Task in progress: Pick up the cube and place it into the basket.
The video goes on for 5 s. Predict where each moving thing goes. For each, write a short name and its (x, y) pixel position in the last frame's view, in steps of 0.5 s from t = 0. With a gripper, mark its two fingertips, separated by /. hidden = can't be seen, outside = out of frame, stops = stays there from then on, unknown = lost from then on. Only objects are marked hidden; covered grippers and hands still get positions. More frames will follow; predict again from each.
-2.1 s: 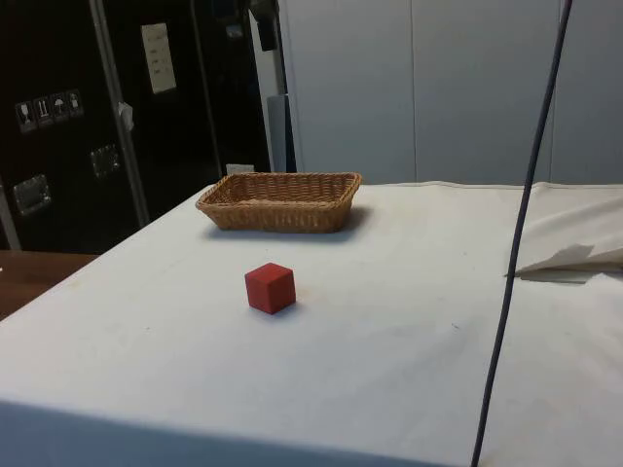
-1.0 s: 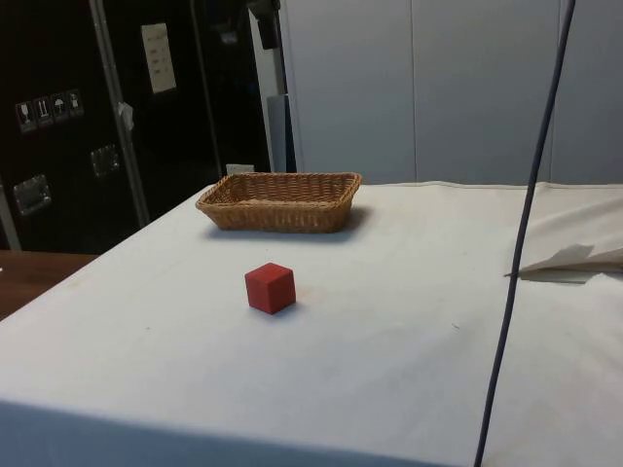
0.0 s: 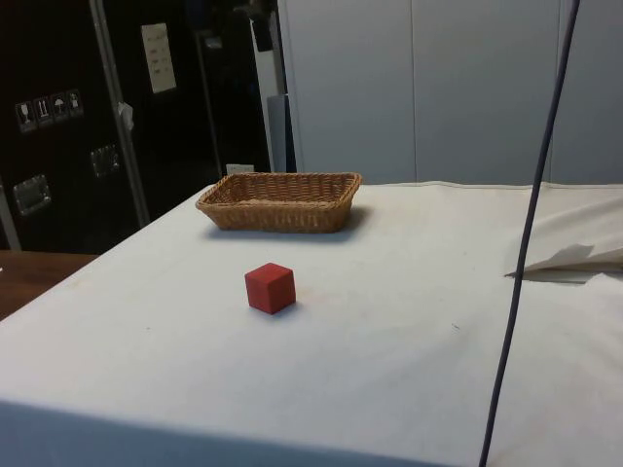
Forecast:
black robot gripper: (224, 68)/(266, 50) (216, 76)/(262, 56) (212, 87)/(260, 67) (213, 104)/(261, 82) (211, 115)/(260, 95) (213, 130)/(259, 108) (216, 149)/(262, 125) (220, 165)/(267, 139) (222, 180)/(270, 153) (221, 196)/(271, 168) (220, 211)/(273, 184)

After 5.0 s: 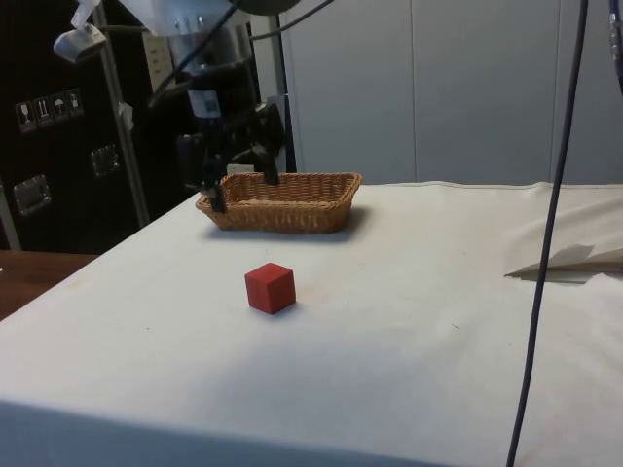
black robot gripper: (220, 211)/(273, 184) (219, 227)/(272, 199) (219, 242)/(272, 214) (223, 255)/(274, 226) (231, 263)/(280, 234) (235, 271)/(283, 242) (236, 285)/(284, 256) (243, 298)/(291, 269) (250, 310)/(298, 281) (254, 312)/(296, 285) (259, 312)/(292, 290)

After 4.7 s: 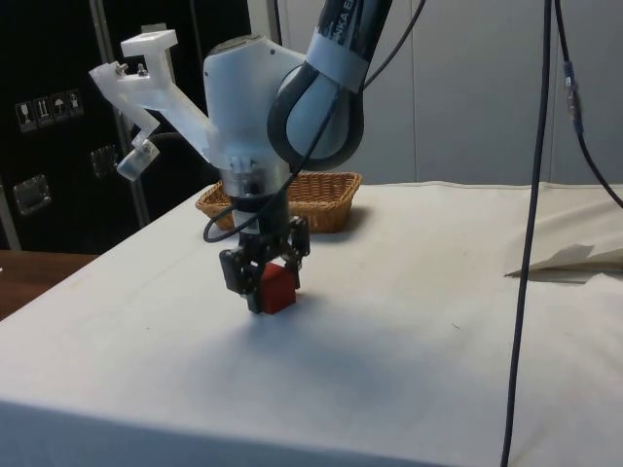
red cube: (271, 288) (272, 288) (267, 259) (262, 231) (257, 205) (253, 182) (254, 176) (252, 172) (250, 168) (245, 164) (249, 160)
black robot gripper: (256, 312)/(295, 288) (261, 311)/(290, 291) (255, 283)/(285, 263) (249, 255)/(280, 235) (244, 231)/(275, 212) (240, 206)/(272, 190) (241, 201)/(272, 185) (240, 195)/(270, 181) (237, 190)/(268, 177) (232, 185)/(263, 173) (236, 180)/(266, 168)

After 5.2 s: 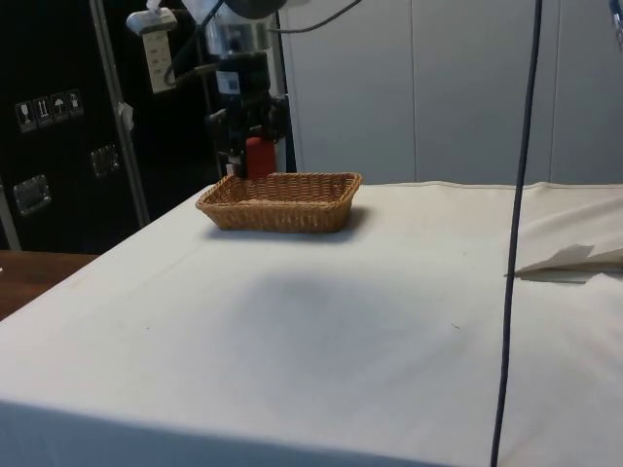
red cube: (253, 158) (265, 154) (267, 148) (272, 142) (278, 141) (283, 146) (285, 151) (285, 155) (284, 160) (282, 168) (281, 175)
black robot gripper: (240, 177)/(270, 166) (252, 173)/(280, 162) (255, 167)/(283, 158) (260, 161)/(288, 152) (266, 160)/(294, 151) (272, 163)/(298, 155) (274, 169)/(300, 160) (273, 172)/(299, 164) (272, 177)/(298, 169) (271, 185)/(297, 176) (271, 192)/(296, 183)

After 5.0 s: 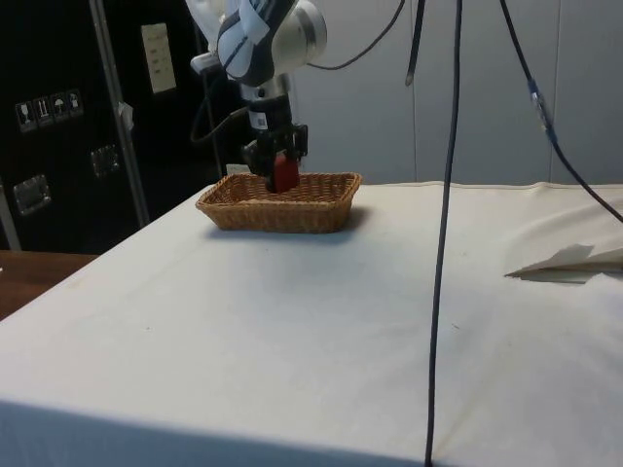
red cube: (281, 175) (283, 188) (284, 194) (283, 200) stops
black robot gripper: (271, 192)/(296, 183) (273, 203)/(298, 195) (274, 209)/(299, 200) (265, 207)/(306, 195) (264, 203)/(305, 191) (261, 185)/(302, 170) (256, 166)/(299, 152) (253, 151)/(295, 137) (249, 136)/(292, 122) (239, 137)/(283, 122) (230, 138)/(273, 122)

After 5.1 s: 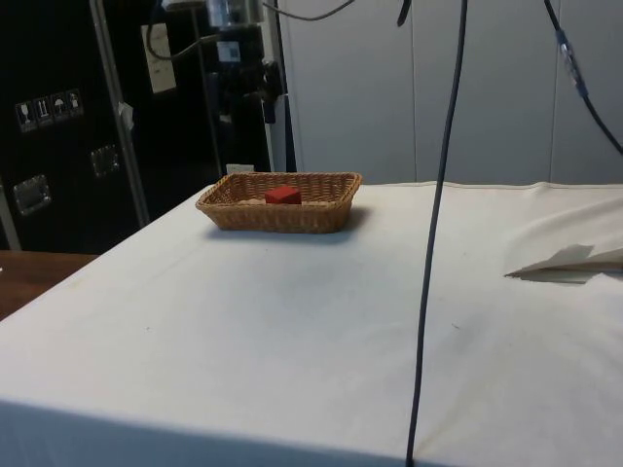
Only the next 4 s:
black robot gripper: (228, 138)/(272, 123) (220, 143)/(263, 127) (211, 149)/(251, 132) (203, 156)/(240, 138) (195, 161)/(231, 143) (189, 165)/(222, 147) (187, 169)/(219, 149) (192, 171)/(223, 150) (196, 172)/(225, 151)

